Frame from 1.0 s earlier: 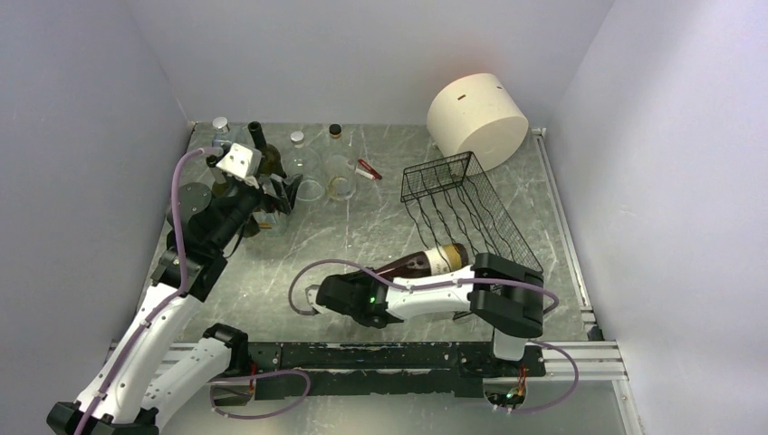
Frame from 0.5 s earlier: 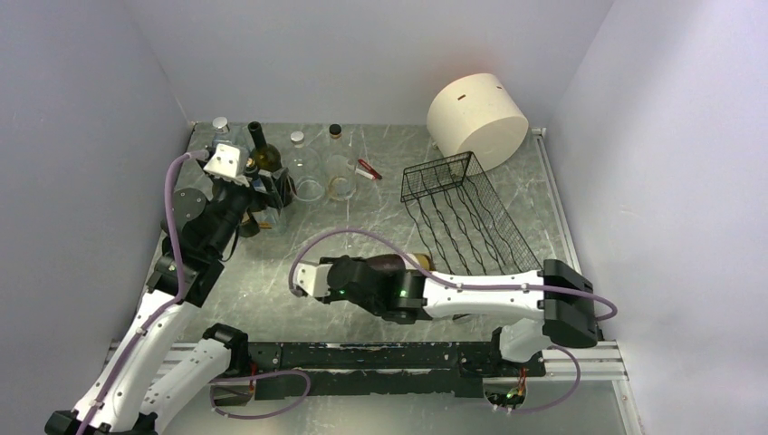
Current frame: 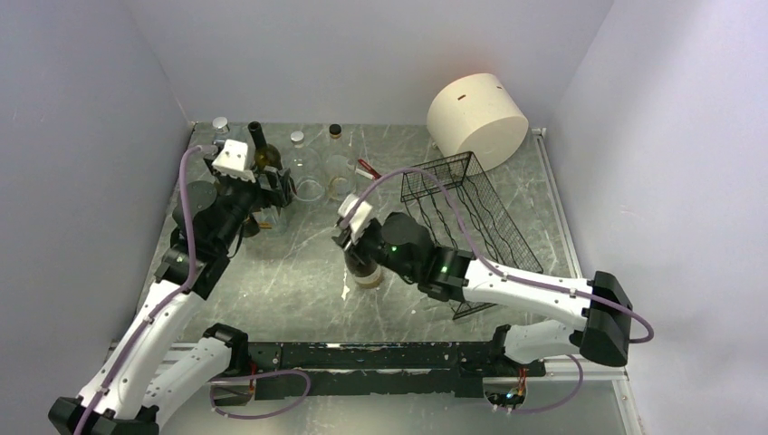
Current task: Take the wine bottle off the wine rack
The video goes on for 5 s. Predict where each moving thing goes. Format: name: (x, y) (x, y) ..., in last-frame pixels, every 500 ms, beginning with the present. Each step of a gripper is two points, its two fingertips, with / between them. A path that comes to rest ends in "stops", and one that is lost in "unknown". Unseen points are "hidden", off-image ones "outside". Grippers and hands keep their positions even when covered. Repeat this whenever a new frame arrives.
brown wine bottle with gold foil: (362, 257) (359, 251) (359, 251) (359, 251) (359, 251) (357, 249) (321, 218) (299, 200) (295, 189) stops
robot's left gripper: (251, 159)/(288, 168) (280, 155)/(309, 163) (296, 166)/(324, 175) (339, 200)/(369, 215) (350, 209)/(380, 221) (352, 214)/(364, 217) (317, 184)/(329, 186) (290, 162)/(302, 164) (288, 153)/(300, 155) (275, 142)/(303, 145) (253, 112)/(296, 118)
robot's right gripper: (332, 237)/(341, 224) (338, 228)/(347, 217) (335, 235)/(361, 203) (383, 252)/(408, 214) (401, 249)/(432, 217) (404, 245)/(437, 217) (406, 245)/(439, 217) (406, 248)/(439, 221) (408, 249)/(440, 224) (405, 245)/(440, 221) (418, 177)/(460, 172)

